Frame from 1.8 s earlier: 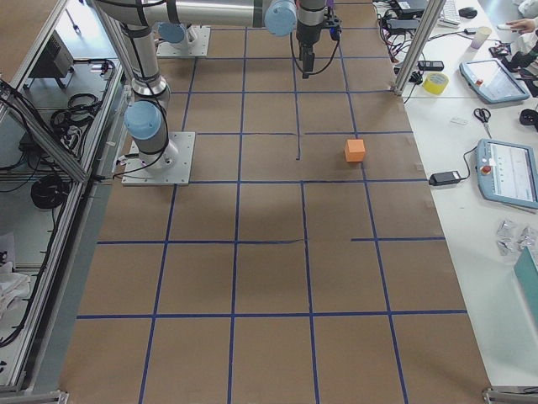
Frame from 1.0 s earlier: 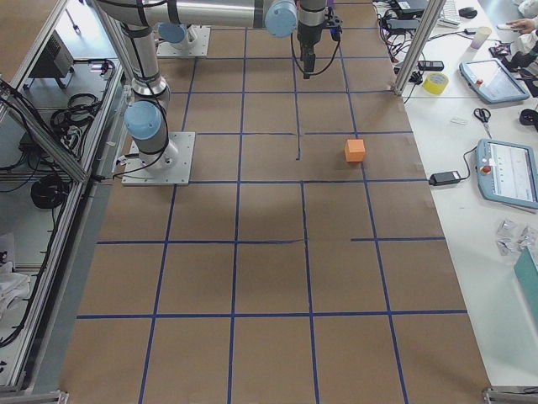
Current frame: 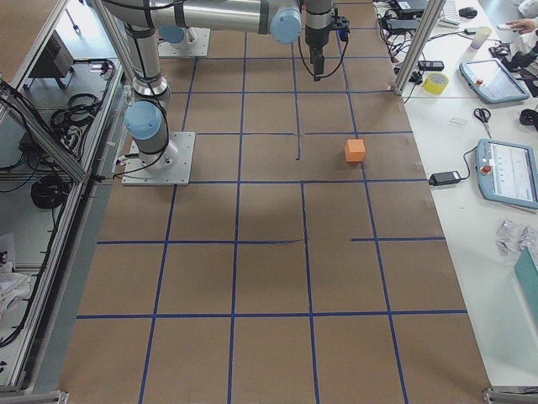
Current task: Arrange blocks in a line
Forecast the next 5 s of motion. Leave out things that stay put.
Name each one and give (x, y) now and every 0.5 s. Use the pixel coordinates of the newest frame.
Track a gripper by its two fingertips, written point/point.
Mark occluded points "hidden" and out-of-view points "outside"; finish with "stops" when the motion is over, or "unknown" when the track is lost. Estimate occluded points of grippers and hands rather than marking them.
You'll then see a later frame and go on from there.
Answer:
orange block: (355, 151) (355, 151) (355, 151) (355, 151) (355, 152) (356, 154) (349, 133) (341, 108) (333, 85) (326, 83) (321, 82)
robot's right gripper: (314, 65)/(317, 81) (324, 78)/(328, 94) (339, 107)/(345, 123) (348, 128)/(355, 144) (352, 138)/(360, 154) (354, 147)/(360, 160) (358, 139)/(362, 149) (347, 102)/(350, 112) (332, 81)/(334, 90) (325, 76)/(326, 84) (325, 70)/(326, 83)

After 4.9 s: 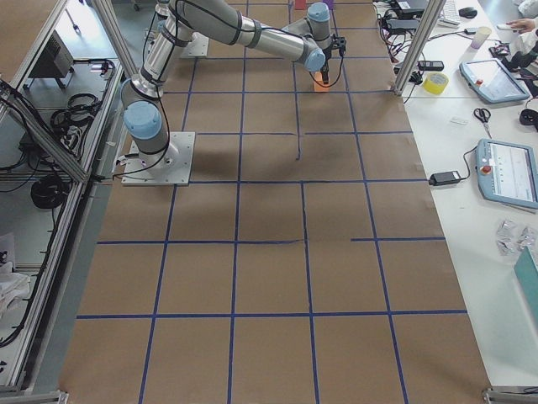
orange block: (321, 82) (321, 82) (321, 82) (321, 82) (321, 82) (321, 82) (321, 82) (321, 82) (323, 78) (326, 70) (330, 62)
robot's left gripper: outside outside outside/(316, 5) (328, 21)/(332, 32) (335, 36)/(339, 47) (334, 55)/(337, 67) (327, 65)/(328, 78) (323, 71)/(325, 83) (321, 75)/(323, 88) (321, 79)/(322, 87) (324, 73)/(326, 80)
robot's right gripper: (325, 72)/(325, 83) (326, 61)/(326, 75) (316, 59)/(317, 73) (289, 56)/(292, 70) (282, 52)/(284, 66) (284, 44)/(286, 59) (285, 48)/(286, 64) stops

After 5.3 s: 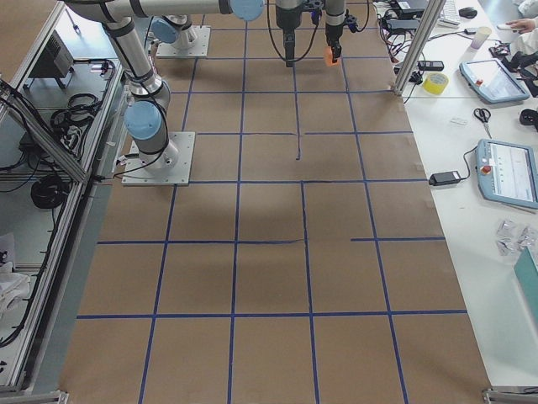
orange block: (332, 56) (330, 24) hidden hidden hidden hidden hidden hidden hidden hidden hidden
robot's left gripper: (330, 55)/(334, 62) (329, 24)/(333, 31) outside/(323, 4) outside outside outside outside/(313, 1) outside/(312, 4) stops

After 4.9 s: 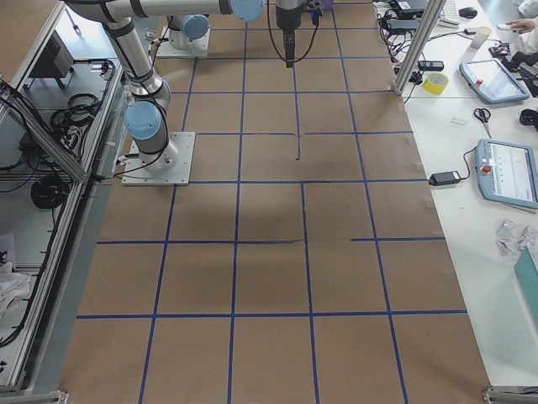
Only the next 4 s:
robot's left gripper: (310, 2)/(311, 7) (310, 4)/(311, 9) (311, 1)/(312, 8) outside outside outside outside outside outside

